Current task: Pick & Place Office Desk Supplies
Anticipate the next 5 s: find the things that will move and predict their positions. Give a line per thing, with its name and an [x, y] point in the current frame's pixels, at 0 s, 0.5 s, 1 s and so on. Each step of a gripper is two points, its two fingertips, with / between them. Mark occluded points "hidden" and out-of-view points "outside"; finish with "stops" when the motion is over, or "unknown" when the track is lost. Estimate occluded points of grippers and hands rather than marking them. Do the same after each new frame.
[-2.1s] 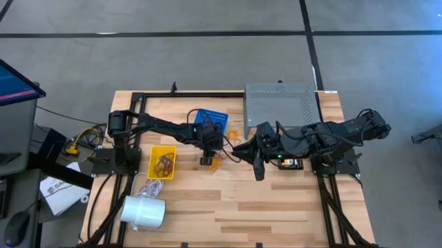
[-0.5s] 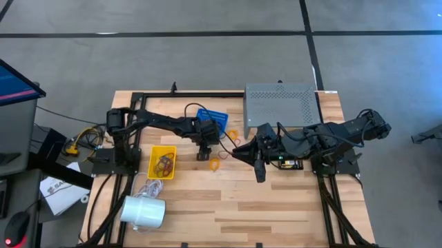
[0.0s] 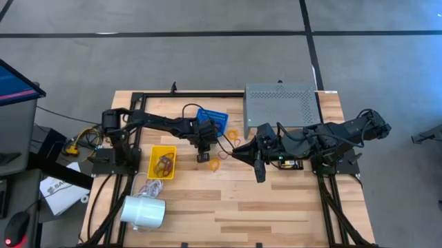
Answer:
green hair tie: hidden [218, 136] hidden hidden hidden hidden [209, 123] stops
robot's left gripper: [209, 149]/[209, 150] [214, 141]/[214, 141] [207, 119]/[207, 119] [206, 122]/[206, 122] [208, 121]/[208, 121] [206, 117]/[211, 121] [224, 134]/[224, 142] [216, 163]/[214, 172] [213, 169]/[212, 177] [215, 164]/[214, 173] [215, 165]/[215, 173]

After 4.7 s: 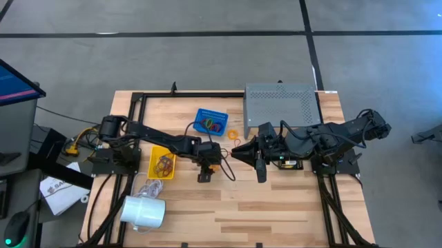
orange hair tie: [215, 165] hidden hidden hidden [218, 151] [213, 127] [211, 119] [212, 121] [213, 123] [214, 125] [216, 127]
robot's left gripper: [215, 164]/[214, 172] [215, 165]/[215, 174] [215, 168]/[215, 169] [216, 170]/[216, 170] [217, 150]/[217, 150] [209, 117]/[209, 117] [212, 125]/[212, 125] [212, 125]/[212, 125] [212, 124]/[212, 125] [210, 119]/[216, 124] [203, 114]/[203, 121]

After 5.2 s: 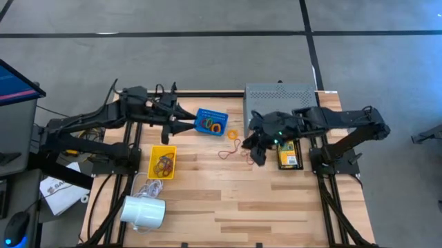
red rubber band: [247, 157] [247, 157] hidden [247, 157] [247, 157] [247, 156] [247, 157] [231, 154] [219, 153] [216, 155] [215, 153]
robot's left gripper: [197, 118]/[197, 126] [196, 119]/[196, 125] [192, 123]/[191, 129] [186, 122]/[185, 129] [187, 123]/[186, 129] [187, 123]/[186, 129] [186, 124]/[185, 130] [190, 127]/[189, 133] [202, 133]/[201, 140] [205, 139]/[200, 150] [206, 138]/[200, 149]
robot's right gripper: [241, 147]/[243, 144] [251, 149]/[253, 145] [248, 158]/[250, 153] [250, 164]/[253, 158] [251, 161]/[254, 157] [253, 160]/[253, 159] [250, 164]/[250, 164] [232, 158]/[232, 158] [217, 158]/[217, 158] [216, 155]/[216, 155] [215, 151]/[215, 151]

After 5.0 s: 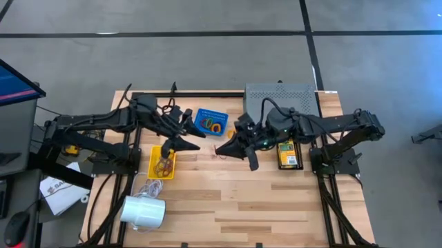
red rubber band: [215, 153] [209, 144] [213, 147] [212, 149] [211, 150] [208, 150] [205, 150] [192, 148] [182, 153] [176, 159] [169, 161]
robot's left gripper: [206, 138]/[200, 149] [215, 142]/[208, 153] [223, 142]/[218, 150] [216, 156]/[216, 156] [211, 153]/[211, 153] [200, 149]/[200, 149] [200, 147]/[200, 147] [191, 140]/[191, 140] [189, 151]/[189, 151] [165, 153]/[165, 153] [162, 155]/[162, 155]
robot's right gripper: [215, 151]/[215, 151] [213, 142]/[213, 142] [213, 140]/[213, 140] [213, 141]/[213, 141] [215, 146]/[213, 140] [210, 141]/[209, 134] [207, 148]/[202, 142] [211, 153]/[205, 148] [212, 148]/[211, 143] [230, 149]/[231, 146] [230, 152]/[231, 149]

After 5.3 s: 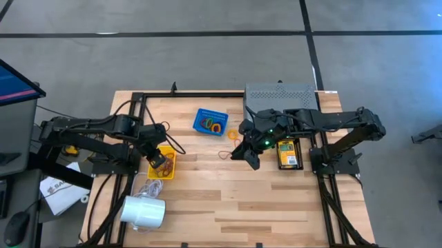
robot's left gripper: [159, 160]/[159, 160] [163, 162]/[163, 162] [161, 159]/[164, 163] [197, 147]/[197, 150] [199, 140]/[198, 145] stops
robot's right gripper: [231, 158]/[232, 154] [237, 155]/[238, 151] [239, 156]/[240, 152] [246, 146]/[248, 143] [256, 151]/[258, 148] [261, 153]/[263, 150] [261, 155]/[263, 153] [262, 153]/[262, 153] [259, 156]/[259, 156] [245, 164]/[245, 164] [225, 168]/[225, 168]

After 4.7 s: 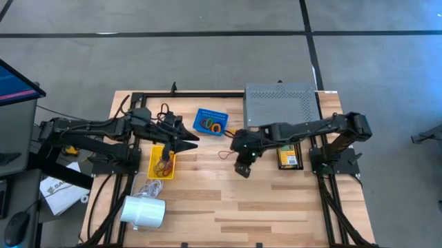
yellow rubber band: hidden [220, 164] [214, 161] [212, 161] [209, 159] [200, 157] [186, 157] [162, 154] hidden hidden hidden
robot's left gripper: [200, 140]/[198, 146] [203, 143]/[200, 151] [216, 152]/[212, 164] [215, 158]/[213, 162] [211, 161]/[211, 161] [207, 159]/[207, 159] [187, 156]/[187, 156] [166, 151]/[166, 151] [160, 154]/[160, 154] [161, 157]/[161, 157] [161, 156]/[162, 158]
robot's right gripper: [236, 167]/[236, 167] [221, 164]/[221, 164] [215, 160]/[215, 160] [213, 161]/[213, 161] [213, 162]/[213, 162] [210, 161]/[210, 154] [210, 160]/[210, 154] [212, 164]/[212, 158] stops

